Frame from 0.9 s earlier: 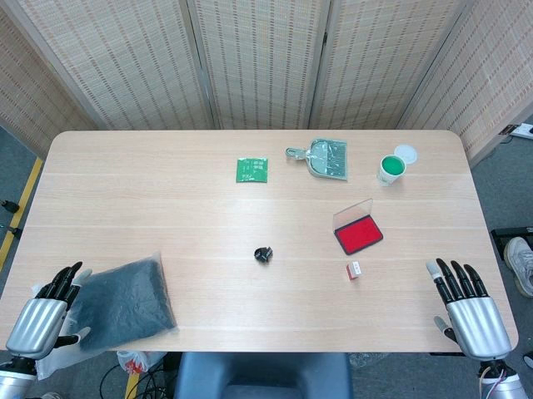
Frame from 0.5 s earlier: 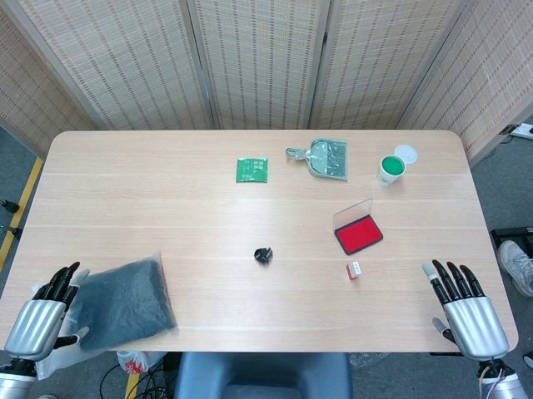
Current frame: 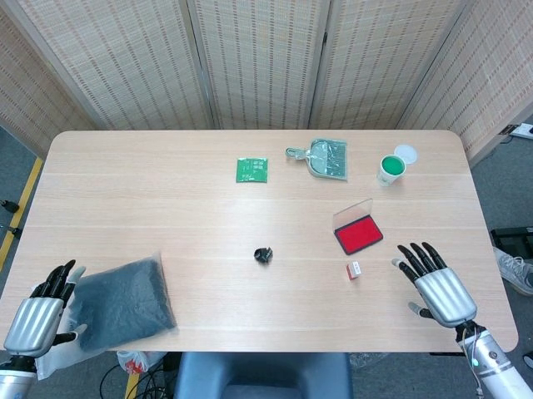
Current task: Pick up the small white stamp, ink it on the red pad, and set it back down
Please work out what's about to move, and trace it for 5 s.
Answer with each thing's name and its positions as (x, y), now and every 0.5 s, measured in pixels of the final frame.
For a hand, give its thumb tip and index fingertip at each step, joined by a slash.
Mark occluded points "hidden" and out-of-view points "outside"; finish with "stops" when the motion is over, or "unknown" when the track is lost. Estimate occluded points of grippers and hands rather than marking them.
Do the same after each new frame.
small white stamp: (353, 270) (353, 270) (353, 270) (353, 270) (353, 270) (353, 268) (351, 261) (354, 246) (364, 232) (369, 231) (369, 232)
right robot hand: (410, 304)/(394, 261) (385, 283)/(373, 248) (369, 279)/(357, 246) (362, 279)/(350, 250) (358, 278)/(349, 253) (356, 275)/(349, 255) (354, 269)/(349, 251) (357, 255)/(353, 237) (366, 240)/(363, 222) (371, 239)/(368, 221) (370, 240)/(368, 222)

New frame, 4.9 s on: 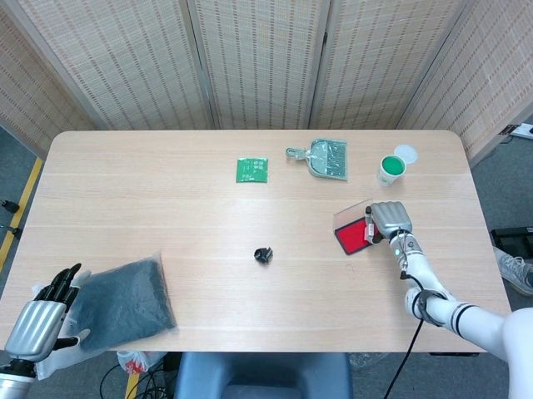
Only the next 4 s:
small white stamp: (369, 232) (368, 231) (361, 232) (354, 249) (354, 262) (354, 270) stops
right robot hand: (371, 240)/(368, 222) (369, 240)/(367, 221) (362, 241)/(360, 222) (357, 257)/(353, 239) (357, 271)/(352, 254) (357, 278)/(351, 261) (361, 278)/(350, 255) (366, 281)/(349, 244) (387, 277)/(372, 228)

